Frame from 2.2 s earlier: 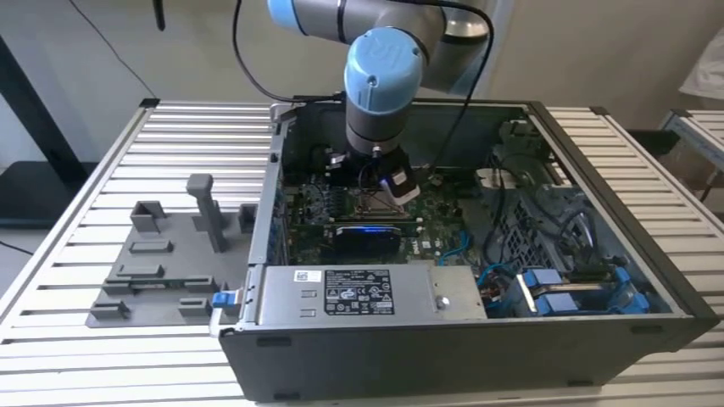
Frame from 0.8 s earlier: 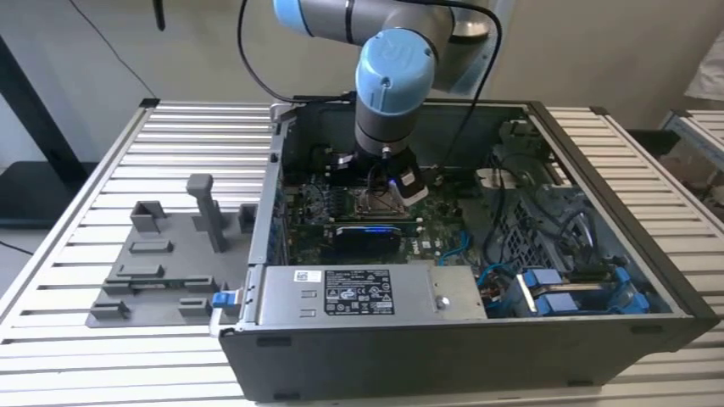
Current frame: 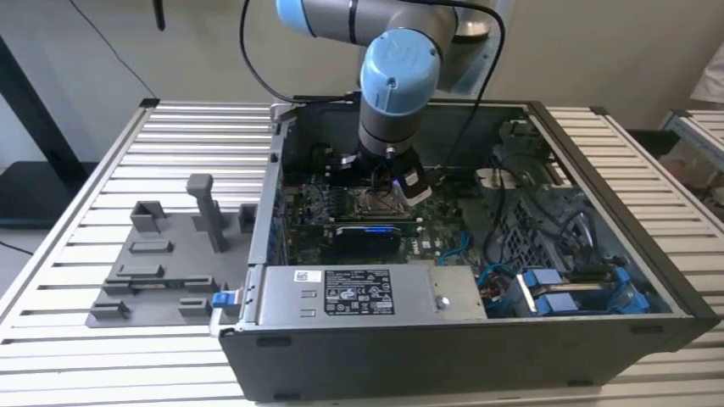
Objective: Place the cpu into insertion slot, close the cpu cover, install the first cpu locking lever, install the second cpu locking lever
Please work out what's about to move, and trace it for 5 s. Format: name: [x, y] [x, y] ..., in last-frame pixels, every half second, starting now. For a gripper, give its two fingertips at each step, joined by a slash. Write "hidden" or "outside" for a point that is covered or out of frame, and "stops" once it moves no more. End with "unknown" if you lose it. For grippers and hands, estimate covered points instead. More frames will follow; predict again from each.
gripper: [375, 186]/[375, 186] [376, 186]/[376, 186] [379, 186]/[378, 186] [381, 186]/[381, 186] [383, 186]/[382, 186] [383, 186]/[382, 186] [382, 185]/[382, 185] [382, 180]/[382, 180] [374, 174]/[374, 174] [361, 174]/[361, 174] [355, 176]/[354, 176]

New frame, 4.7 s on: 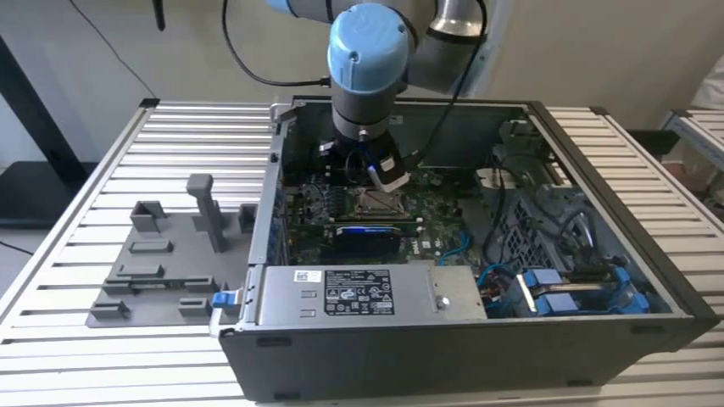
gripper: [356, 175]/[356, 175] [355, 178]/[354, 178] [355, 182]/[354, 182] [355, 184]/[355, 184] [358, 185]/[357, 186] [360, 186]/[360, 186] [363, 186]/[363, 186] [367, 187]/[366, 187] [371, 187]/[371, 187] [375, 187]/[375, 187] [378, 187]/[378, 187]

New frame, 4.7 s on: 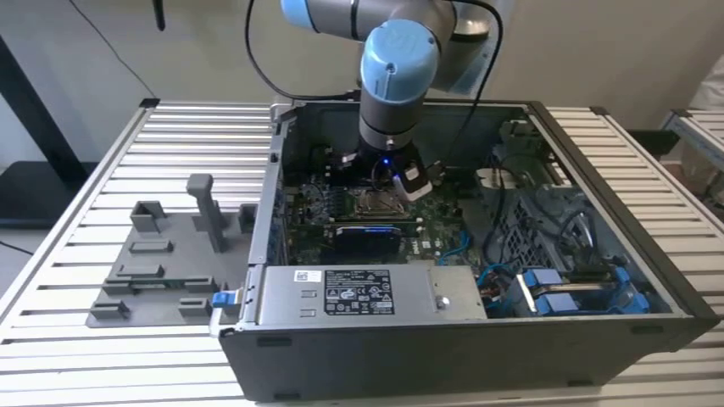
gripper: [377, 187]/[376, 187] [380, 187]/[379, 187] [381, 187]/[381, 187] [382, 187]/[382, 187] [383, 186]/[383, 186] [384, 185]/[383, 185] [383, 184]/[383, 184] [378, 177]/[378, 177] [365, 177]/[365, 177] [357, 178]/[356, 178] [357, 181]/[356, 181]

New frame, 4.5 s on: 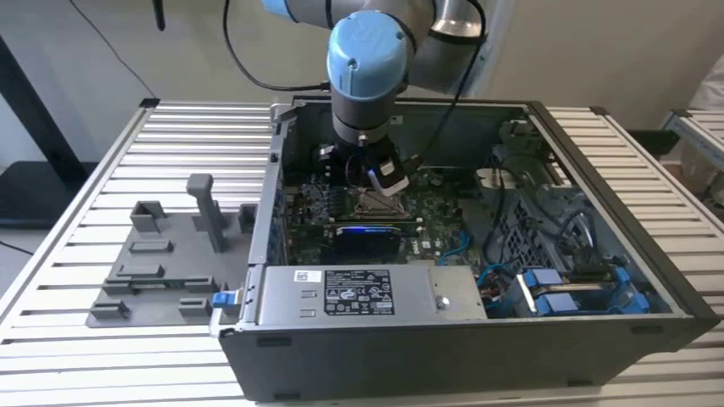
metal cpu locking lever: [359, 199] [360, 199] [361, 199] [362, 200] [364, 200] [366, 201] [369, 203] stops
gripper: [357, 178]/[356, 178] [357, 181]/[356, 181] [357, 184]/[356, 184] [359, 186]/[359, 186] [364, 186]/[364, 186] [369, 187]/[369, 187] [374, 187]/[374, 187] [379, 187]/[378, 187] [380, 187]/[379, 187] stops

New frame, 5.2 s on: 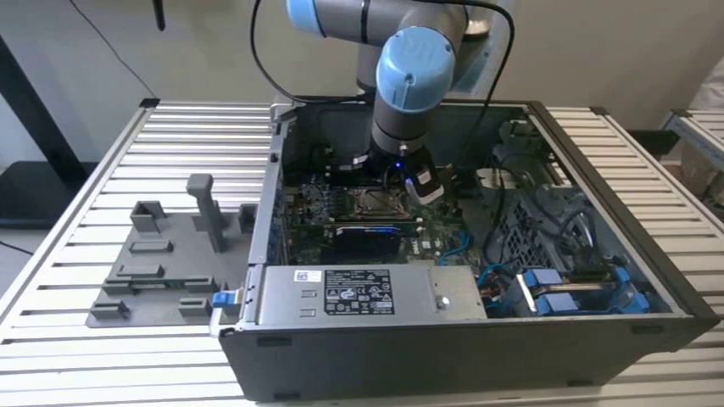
metal cpu locking lever: [373, 207] [370, 205] [367, 203] [363, 201] stops
gripper: [385, 187]/[385, 187] [385, 187]/[385, 187] [383, 180]/[383, 180] [371, 179]/[370, 179] [358, 180]/[358, 180] [355, 182]/[354, 182] stops

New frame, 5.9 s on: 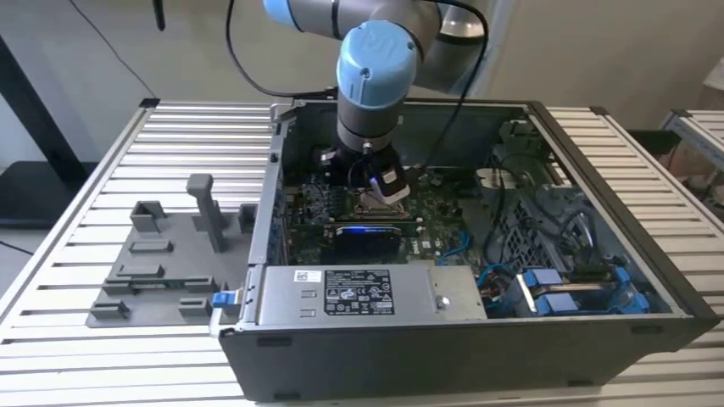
metal cpu locking lever: [361, 199] [363, 200] [364, 200] [366, 201] [368, 202] [370, 203] stops
gripper: [356, 185]/[356, 185] [359, 185]/[359, 185] [361, 185]/[361, 185] [365, 186]/[364, 186] [368, 186]/[368, 186] [372, 187]/[371, 187] [375, 187]/[375, 187] [379, 187]/[379, 187] [382, 187]/[382, 187] stops

